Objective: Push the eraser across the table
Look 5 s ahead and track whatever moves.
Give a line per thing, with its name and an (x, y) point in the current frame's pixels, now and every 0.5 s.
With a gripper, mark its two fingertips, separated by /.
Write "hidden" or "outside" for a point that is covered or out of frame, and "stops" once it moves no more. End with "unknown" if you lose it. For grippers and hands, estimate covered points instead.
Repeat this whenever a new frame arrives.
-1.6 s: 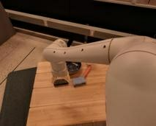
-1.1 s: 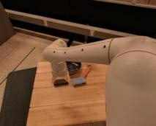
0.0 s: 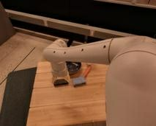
robot's right gripper: (55, 83)/(70, 81) (55, 83)/(70, 81) (56, 71)/(70, 68) (56, 68)/(70, 65) (59, 76)/(73, 72) (55, 81)/(68, 77) (55, 81)/(67, 78) (54, 82)/(66, 78) (55, 82)/(67, 78) (57, 83)/(68, 79) (57, 83)/(68, 80)

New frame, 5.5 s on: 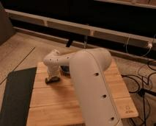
black eraser: (53, 80) (45, 81) (45, 81) (45, 81) (45, 81) (45, 81) (44, 80) (42, 77) stops
robot's right gripper: (48, 80)/(60, 77) (36, 77)/(48, 74) (42, 77)/(54, 72) (61, 81)/(73, 76) (55, 90)/(67, 85) (48, 85)/(59, 79) (46, 82)/(57, 76) (34, 78)/(44, 72) (35, 80)/(46, 73) (43, 80)/(53, 73) (43, 82)/(53, 76)

